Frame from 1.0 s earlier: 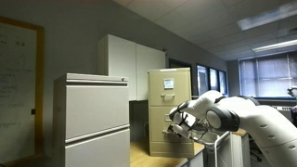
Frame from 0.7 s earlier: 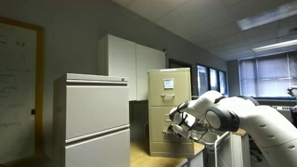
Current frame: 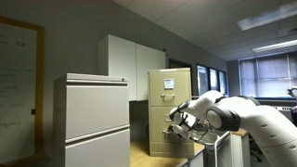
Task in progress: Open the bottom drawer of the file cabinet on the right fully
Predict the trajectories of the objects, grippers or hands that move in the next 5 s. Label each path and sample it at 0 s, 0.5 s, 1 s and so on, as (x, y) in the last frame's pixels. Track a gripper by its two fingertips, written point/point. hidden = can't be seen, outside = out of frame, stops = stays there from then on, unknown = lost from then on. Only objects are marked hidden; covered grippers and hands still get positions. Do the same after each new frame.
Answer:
beige file cabinet drawer: (171, 124) (171, 125) (171, 128) (171, 131) (171, 138) (171, 144) stops
gripper: (173, 135)/(173, 134) (174, 135)/(174, 135) (174, 138)/(174, 137) (175, 144)/(174, 143) (175, 155)/(175, 155) outside outside/(172, 165) outside/(173, 164) outside/(174, 163) (192, 164)/(176, 161) (195, 158)/(180, 159)

